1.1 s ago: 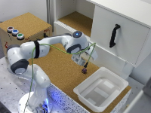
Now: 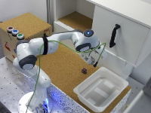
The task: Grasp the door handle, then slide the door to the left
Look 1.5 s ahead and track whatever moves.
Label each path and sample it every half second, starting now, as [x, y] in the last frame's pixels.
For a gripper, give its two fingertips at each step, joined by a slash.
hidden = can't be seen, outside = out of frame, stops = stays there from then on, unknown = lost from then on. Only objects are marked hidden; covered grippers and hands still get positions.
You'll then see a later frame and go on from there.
gripper: [103, 56]/[96, 50] [105, 49]/[98, 44] [107, 46]/[100, 41] [112, 46]/[104, 40]

